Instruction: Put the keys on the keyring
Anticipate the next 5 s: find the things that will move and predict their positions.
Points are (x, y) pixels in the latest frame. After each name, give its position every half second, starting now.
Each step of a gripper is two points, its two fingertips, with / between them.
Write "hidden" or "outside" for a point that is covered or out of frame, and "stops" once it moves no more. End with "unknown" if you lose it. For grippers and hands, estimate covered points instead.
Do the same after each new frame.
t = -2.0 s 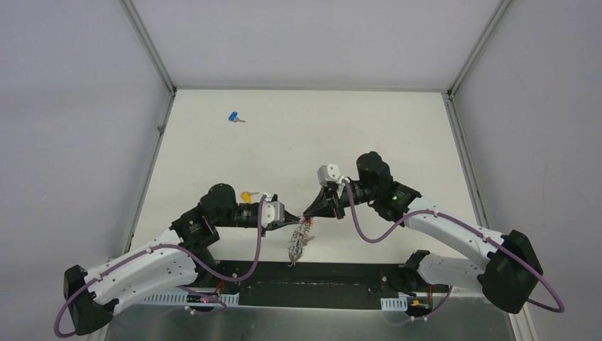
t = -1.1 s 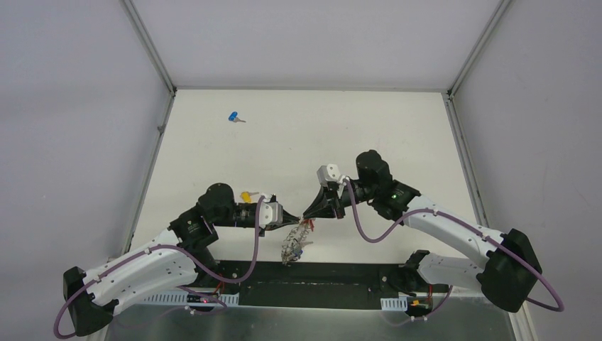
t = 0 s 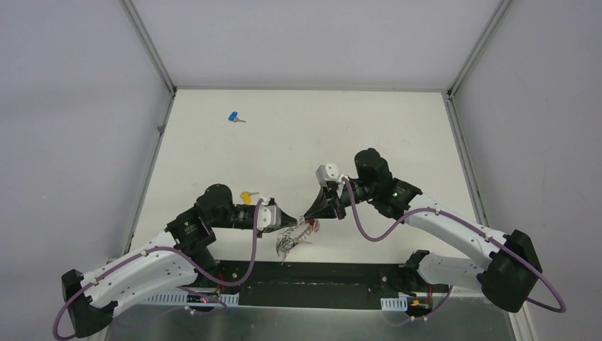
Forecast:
large metal keyring with keys: (294, 235) (299, 233) (302, 232) (303, 231) (305, 231) (300, 227) (297, 223) (300, 224) (303, 226) (312, 226) (315, 229)
red-headed key: (314, 225) (322, 224) (325, 224) (326, 223) (321, 227) (316, 221) (313, 216) (320, 216) (319, 216) (327, 213) (328, 215)
robot's left gripper: (297, 221)/(297, 223) (297, 204)/(298, 224) (304, 212)/(305, 220) (307, 214)/(307, 218) (306, 214)/(307, 214) (302, 208)/(302, 208) (302, 205)/(302, 206) (302, 205)/(302, 206) (294, 195)/(299, 210) (305, 204)/(307, 217) (306, 204)/(308, 215)
robot's right gripper: (304, 217)/(304, 217) (306, 217)/(306, 217) (306, 216)/(306, 216) (306, 215)/(306, 215) (307, 218)/(305, 206) (308, 214)/(307, 204) (306, 210)/(305, 205) (304, 207)/(304, 207) (307, 208)/(307, 208) (314, 209)/(314, 209) (315, 211)/(315, 211)

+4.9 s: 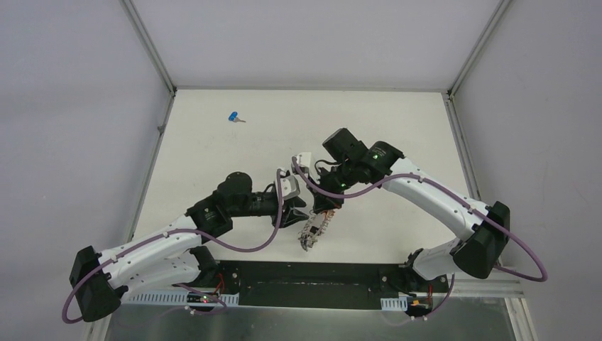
large metal keyring with keys: (315, 228) (313, 233) (310, 235) (309, 234) (309, 234) (308, 235) (306, 236) (307, 236) (306, 236) stops
red-headed key: (328, 214) (328, 220) (326, 224) (322, 222) (319, 223) (320, 222) (320, 222) (322, 223) (319, 222) stops
robot's left gripper: (307, 204)/(310, 215) (299, 208)/(303, 220) (305, 215)/(307, 227) (304, 218)/(305, 227) (306, 222)/(306, 231) (304, 219)/(305, 223) (302, 215)/(303, 223) (299, 218)/(300, 229) (304, 221)/(305, 229) (307, 223)/(307, 225) (304, 221)/(304, 221)

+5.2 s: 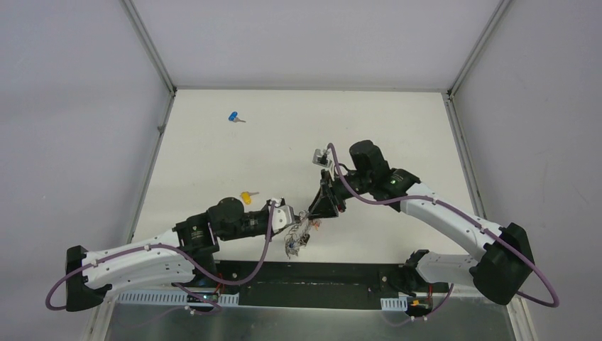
large metal keyring with keys: (299, 234) (302, 233) (304, 231) (306, 230) (310, 233) (313, 232) (313, 232) (311, 231) stops
robot's left gripper: (301, 218)/(301, 218) (301, 214)/(301, 214) (304, 215)/(304, 216) (305, 216)/(305, 218) (301, 205)/(304, 217) (310, 213)/(311, 222) (311, 213)/(312, 225) (311, 213)/(313, 224) (310, 214)/(311, 223) (311, 217)/(312, 220) (305, 211)/(307, 222)

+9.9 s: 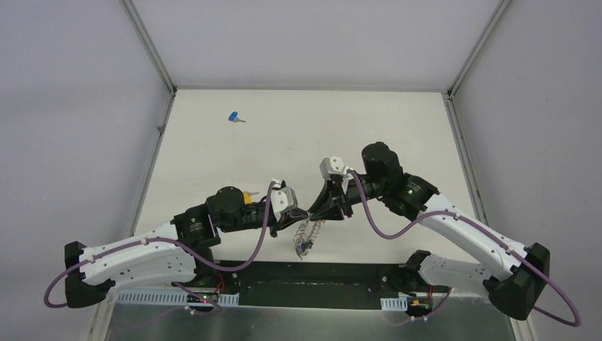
large metal keyring with keys: (308, 232) (306, 230) (307, 228) (308, 226) (307, 218) (307, 218) (307, 218) (306, 218) (306, 219) (312, 225) (321, 233)
red-headed key: (317, 218) (314, 215) (314, 213) (315, 211) (315, 202) (315, 203) (314, 203) (311, 203) (309, 207) (315, 211) (322, 217)
robot's left gripper: (308, 215)/(309, 215) (301, 222)/(301, 222) (295, 220)/(295, 220) (304, 208)/(304, 208) (303, 201)/(304, 201) (303, 201)/(304, 201) (303, 201)/(303, 202) (303, 201)/(303, 201) (301, 198)/(303, 204) (291, 196)/(297, 208) (314, 213)/(316, 222)
robot's right gripper: (310, 218)/(308, 212) (314, 217)/(311, 193) (311, 216)/(309, 197) (309, 206)/(309, 200) (312, 203)/(312, 196) (310, 204)/(310, 201) (308, 206)/(308, 201) (306, 205)/(306, 202) (305, 205)/(305, 205) (316, 211)/(316, 211) (321, 217)/(321, 217)

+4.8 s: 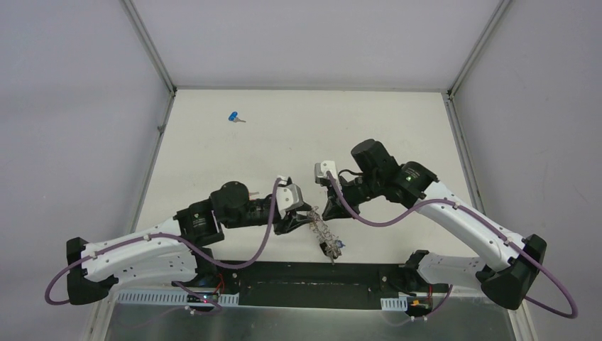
large metal keyring with keys: (323, 233) (318, 233) (313, 233) (309, 233) (308, 233) (308, 233) (308, 233) (312, 229) (318, 224) stops
robot's left gripper: (312, 208)/(314, 218) (317, 215)/(318, 222) (316, 215)/(316, 215) (314, 214)/(314, 214) (313, 214)/(313, 214) (312, 214)/(313, 215) (311, 214)/(311, 215) (295, 186)/(313, 211) (269, 175)/(294, 180) (245, 198)/(267, 191) (239, 191)/(249, 185)
robot's right gripper: (323, 218)/(323, 218) (318, 216)/(318, 216) (317, 216)/(317, 216) (316, 220)/(315, 214) (312, 216)/(312, 214) (312, 218)/(312, 214) (311, 216)/(311, 216) (313, 216)/(313, 216) (321, 209)/(321, 209) stops

